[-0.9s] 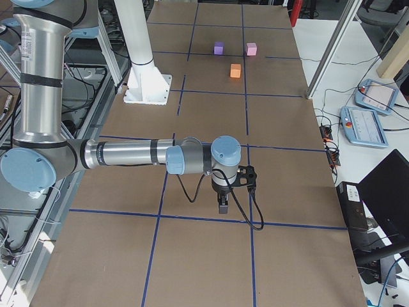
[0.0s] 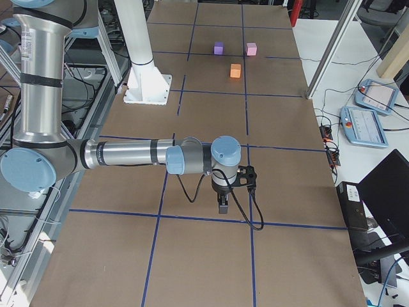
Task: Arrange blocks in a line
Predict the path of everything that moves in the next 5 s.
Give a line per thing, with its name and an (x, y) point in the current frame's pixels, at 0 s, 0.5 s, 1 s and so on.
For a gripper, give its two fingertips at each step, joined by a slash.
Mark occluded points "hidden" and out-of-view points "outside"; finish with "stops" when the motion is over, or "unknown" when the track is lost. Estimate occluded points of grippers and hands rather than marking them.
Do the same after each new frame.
orange block: (235, 71) (235, 71) (235, 71) (235, 71) (235, 71) (237, 61) (239, 52) (239, 47) (237, 48) stops
right gripper: outside (245, 27)/(247, 22) (242, 51)/(242, 45) (238, 65)/(239, 59) (236, 74)/(235, 68) (236, 65)/(236, 60) (237, 56)/(238, 51) (236, 51)/(238, 47) (234, 52)/(236, 48) (234, 50)/(236, 44) (240, 30)/(241, 26)

